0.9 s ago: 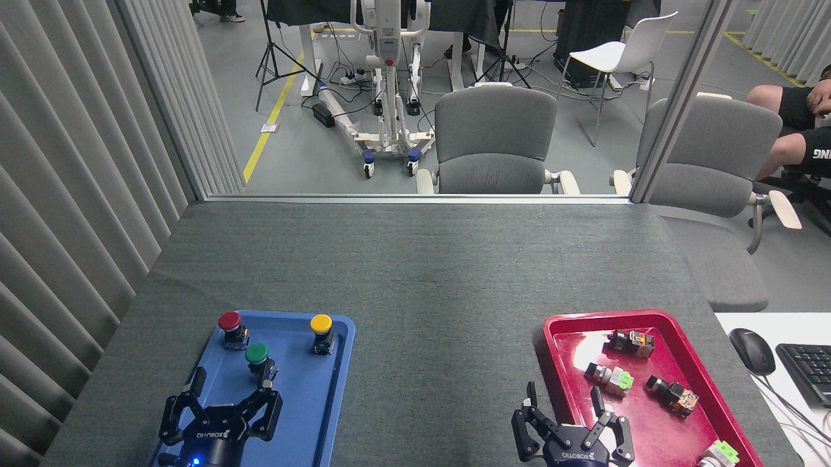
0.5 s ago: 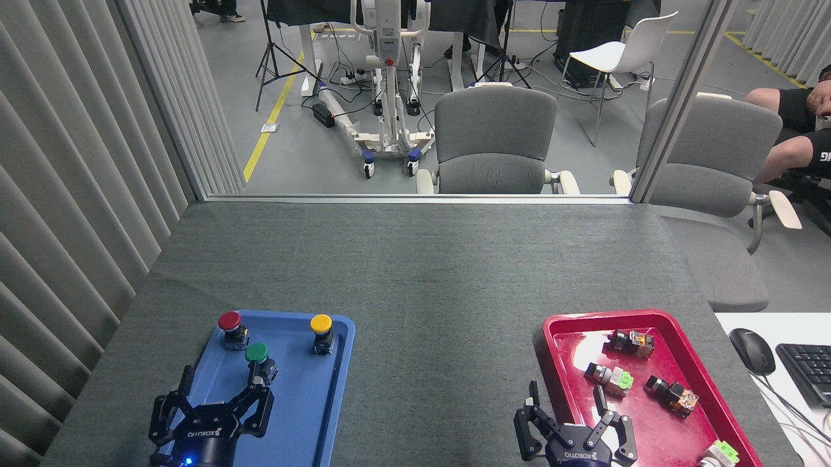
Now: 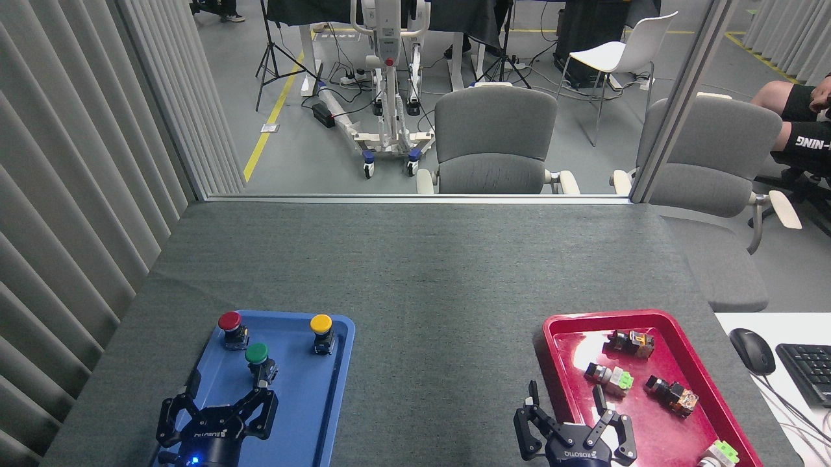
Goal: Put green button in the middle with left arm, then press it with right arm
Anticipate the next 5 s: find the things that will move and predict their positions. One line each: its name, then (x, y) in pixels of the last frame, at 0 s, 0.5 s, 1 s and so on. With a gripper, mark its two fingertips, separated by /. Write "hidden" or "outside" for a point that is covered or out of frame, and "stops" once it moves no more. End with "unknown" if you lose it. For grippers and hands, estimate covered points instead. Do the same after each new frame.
green push button: (261, 363) (261, 363) (261, 363) (261, 363) (261, 363) (274, 362) (351, 358) (423, 366) (438, 387) (447, 400) (447, 400)
robot's left gripper: (197, 366)/(256, 361) (219, 363)/(273, 362) (230, 371)/(280, 374) (237, 364)/(285, 367) (244, 356)/(291, 359) (260, 354)/(266, 354) (297, 331)/(297, 331) (449, 357)/(449, 357) (450, 377)/(450, 377) (433, 378)/(474, 407) (345, 343)/(394, 358)
robot's right gripper: (594, 384)/(534, 381) (595, 382)/(535, 379) (597, 382)/(537, 379) (603, 379)/(543, 378) (609, 379)/(549, 378) (604, 380)/(543, 379) (601, 381)/(540, 381) (602, 382)/(541, 382) (603, 383)/(542, 383) (601, 382)/(541, 381) (584, 378)/(537, 379)

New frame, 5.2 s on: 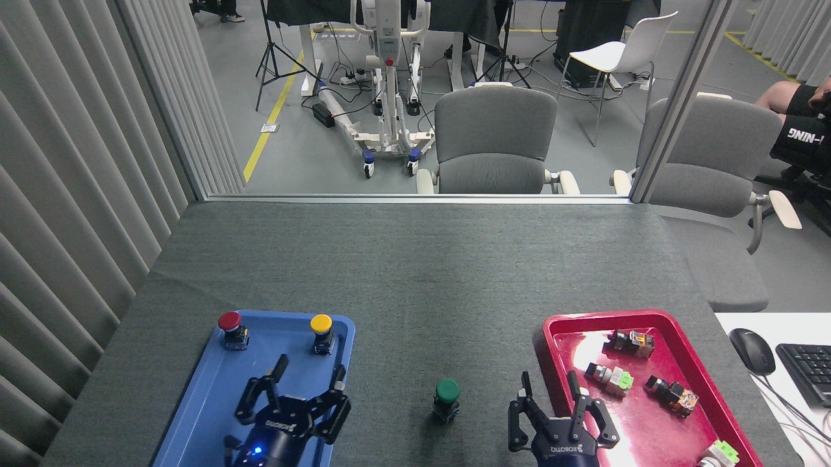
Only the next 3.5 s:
robot's left gripper: (281, 353)/(333, 361) (203, 378)/(260, 381) (187, 366)/(244, 366) (182, 369)/(239, 369) (177, 366)/(233, 365) (182, 364)/(237, 364) (186, 369)/(241, 369) (189, 370)/(243, 370)
robot's right gripper: (564, 370)/(524, 372) (481, 360)/(467, 362) (455, 367)/(446, 369) (448, 383)/(438, 386) (473, 378)/(421, 394) (487, 359)/(432, 370) (545, 381)/(487, 385) (598, 390)/(537, 389)

